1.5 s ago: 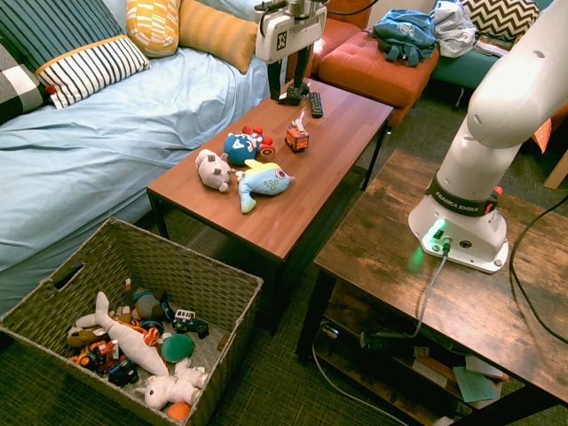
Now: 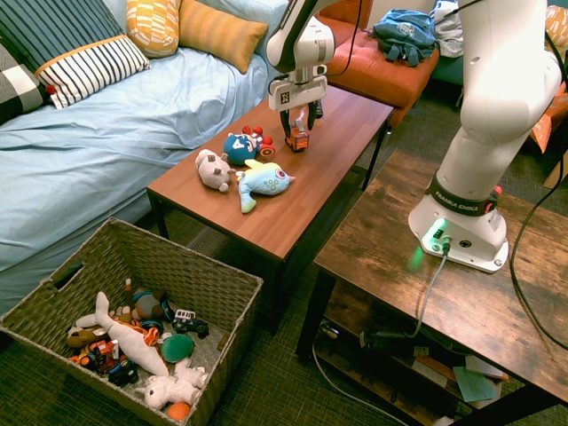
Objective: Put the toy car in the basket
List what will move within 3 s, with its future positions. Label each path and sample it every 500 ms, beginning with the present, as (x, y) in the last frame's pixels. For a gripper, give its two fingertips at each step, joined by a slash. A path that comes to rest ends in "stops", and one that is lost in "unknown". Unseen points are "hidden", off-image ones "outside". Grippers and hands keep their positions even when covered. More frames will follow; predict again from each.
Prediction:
orange toy fire truck: (296, 137) (296, 137) (296, 136) (270, 110) (222, 148) (204, 189) (186, 230)
robot gripper: (288, 138)/(310, 130) (288, 143)/(306, 133) (289, 142)/(304, 132) (263, 118)/(278, 105) (214, 164)/(230, 142) (193, 187)/(208, 162) (171, 210)/(186, 181)

